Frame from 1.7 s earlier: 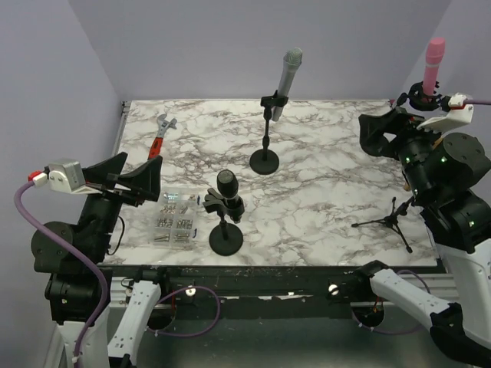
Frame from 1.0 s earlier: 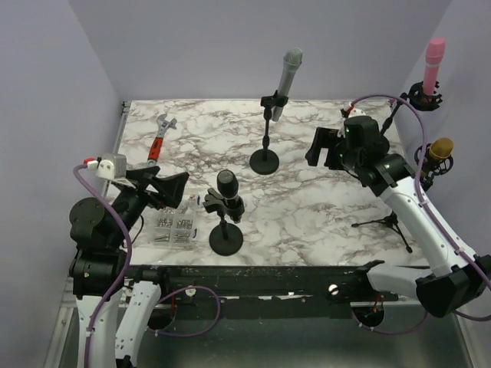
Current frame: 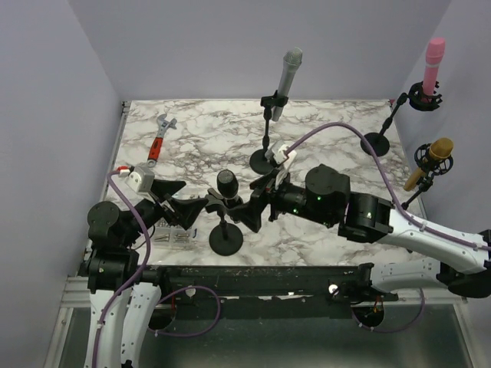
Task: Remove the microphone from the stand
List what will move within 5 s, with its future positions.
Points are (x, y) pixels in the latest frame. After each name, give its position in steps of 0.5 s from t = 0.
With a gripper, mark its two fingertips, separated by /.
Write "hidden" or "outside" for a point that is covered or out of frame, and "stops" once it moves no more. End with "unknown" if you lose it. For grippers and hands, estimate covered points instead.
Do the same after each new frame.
robot's left gripper: (186, 181)/(207, 197) (187, 183)/(208, 199) (186, 184)/(207, 200) (187, 185)/(208, 203) (203, 185)/(217, 206) (218, 184)/(231, 208) (220, 185)/(231, 205) (222, 190)/(229, 202) stops
robot's right gripper: (231, 208)/(250, 185) (217, 200)/(249, 182) (211, 190)/(241, 177) (216, 183)/(234, 175) (221, 177)/(236, 166) (219, 182)/(233, 169) stops

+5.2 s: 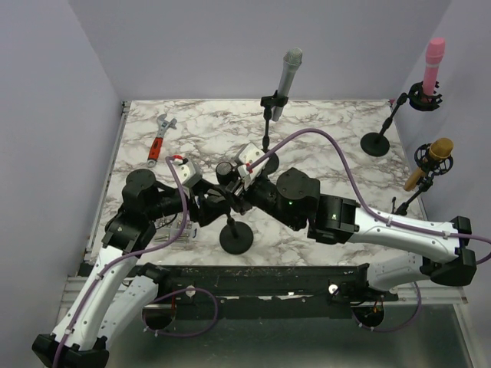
black microphone: (232, 189) (241, 193) (242, 189) (236, 157) (276, 160) (296, 175) (298, 179) (298, 180) (294, 183) (291, 186) (290, 187)
robot's left gripper: (221, 188)/(231, 207) (223, 188)/(233, 214) (229, 197)/(230, 201) (226, 193)/(230, 201) (221, 185)/(234, 210) (220, 187)/(235, 204) (219, 191)/(234, 192) (225, 189)/(234, 188) (226, 194)/(233, 194) (226, 199)/(235, 200) (217, 195)/(235, 201)
robot's right gripper: (216, 185)/(228, 170) (226, 189)/(236, 173) (227, 185)/(237, 170) (217, 152)/(230, 136) (268, 136)/(286, 126) (286, 166)/(302, 158) (287, 165)/(304, 158) (288, 166)/(305, 159) (283, 170)/(299, 163) (280, 172)/(296, 165) (280, 176)/(295, 169)

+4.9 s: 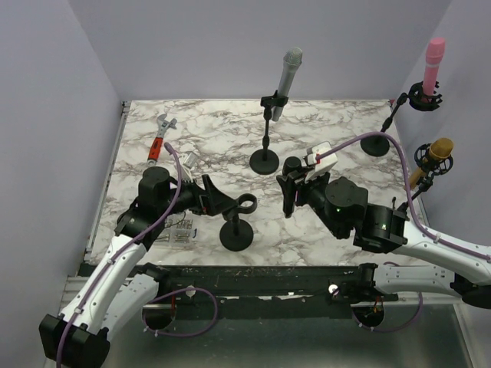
black microphone: (290, 187) (292, 188) (294, 189) (296, 190) (299, 192) (305, 191) (305, 192) (305, 194) (278, 203) (257, 212) (248, 226)
black stand with ring holder: (236, 222) (236, 222) (236, 222) (238, 220) (240, 215) (240, 201) (229, 181) (206, 146) (190, 147) (182, 147) (182, 146)
robot's left gripper: (220, 198)/(236, 201) (218, 193)/(235, 212) (237, 191)/(248, 208) (238, 193)/(249, 209) (238, 189)/(247, 200) (237, 180)/(244, 185) (224, 167)/(233, 172) (194, 132)/(204, 133) (171, 133)/(180, 133) (162, 132)/(184, 132) (155, 120)/(185, 118)
robot's right gripper: (279, 175)/(295, 167) (280, 176)/(295, 169) (283, 175)/(299, 168) (286, 176)/(302, 169) (290, 178)/(306, 172) (296, 177)/(311, 171) (296, 178)/(312, 172) (296, 181)/(311, 175) (262, 189)/(276, 182) (241, 197)/(254, 190) (233, 213)/(240, 201)

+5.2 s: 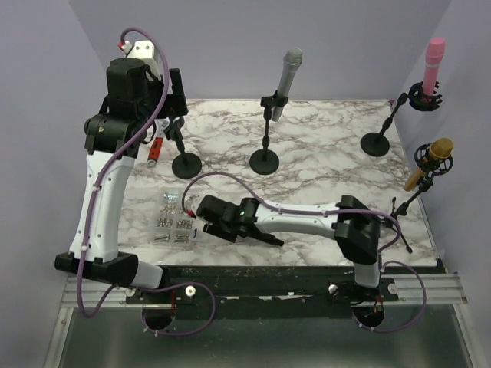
robot's left gripper: (148, 100)/(182, 98) (159, 118)/(191, 121) (160, 114)/(192, 118) (161, 114)/(193, 117) (165, 114)/(197, 118) (168, 115)/(200, 120) (174, 116)/(205, 122) (178, 116)/(209, 123) (186, 117)/(216, 126) (206, 124)/(233, 136) (236, 128)/(258, 143)
robot's right gripper: (229, 230)/(234, 217) (226, 244)/(228, 230) (222, 248)/(223, 235) (219, 251)/(221, 233) (215, 254)/(219, 229) (218, 236)/(229, 208) (259, 142)/(289, 137) (279, 77)/(308, 82) (272, 81)/(294, 83) (279, 85)/(289, 85) (273, 88)/(283, 87)

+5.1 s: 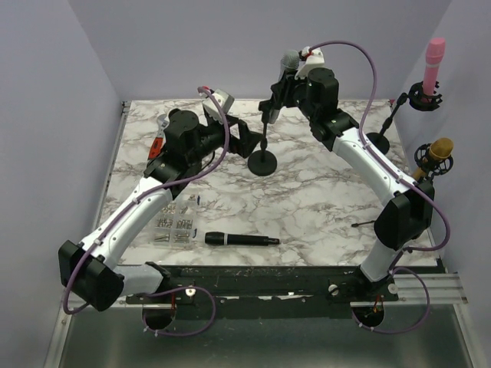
silver microphone: (283, 86) (282, 87) (281, 87) (284, 75) (310, 62) (315, 92) (277, 154) (256, 201) (249, 214) (244, 219) (243, 221)
robot's left gripper: (238, 119)/(262, 133) (255, 96)/(278, 109) (257, 97)/(277, 109) (264, 105)/(269, 109) (263, 105)/(269, 109) (253, 97)/(276, 106) (202, 108)/(229, 119) (172, 123)/(204, 133) (159, 120)/(193, 128) (161, 120)/(194, 127) (164, 120)/(196, 127)
robot's right gripper: (272, 88)/(282, 87) (270, 88)/(280, 87) (269, 88)/(279, 87) (270, 90)/(279, 89) (310, 41)/(321, 41) (325, 91)/(336, 90) (281, 151)/(290, 145) (255, 207)/(259, 198) (242, 214)/(244, 204) (241, 222)/(242, 212) (242, 224)/(244, 215)

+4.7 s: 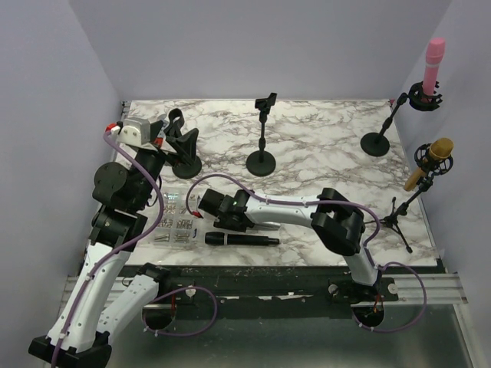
silver microphone: (243, 220) (243, 221) (243, 221) (243, 220) (244, 217) (248, 203) (252, 194) (255, 189) hidden (252, 193) (248, 206)
robot's left gripper: (162, 120)/(195, 127) (163, 120)/(196, 126) (164, 120)/(196, 126) (164, 120)/(196, 126) (165, 120)/(198, 126) (167, 120)/(199, 127) (168, 120)/(199, 127) (172, 121)/(203, 128) (174, 121)/(204, 128) (175, 121)/(205, 128) (178, 122)/(207, 129)
robot's right gripper: (242, 223)/(244, 214) (242, 224)/(244, 215) (242, 225)/(244, 214) (241, 225)/(243, 213) (235, 219)/(239, 199) (248, 145)/(274, 130) (241, 159)/(261, 146) (241, 196)/(255, 181) (245, 191)/(257, 178) (243, 194)/(248, 186) (241, 220)/(242, 211)

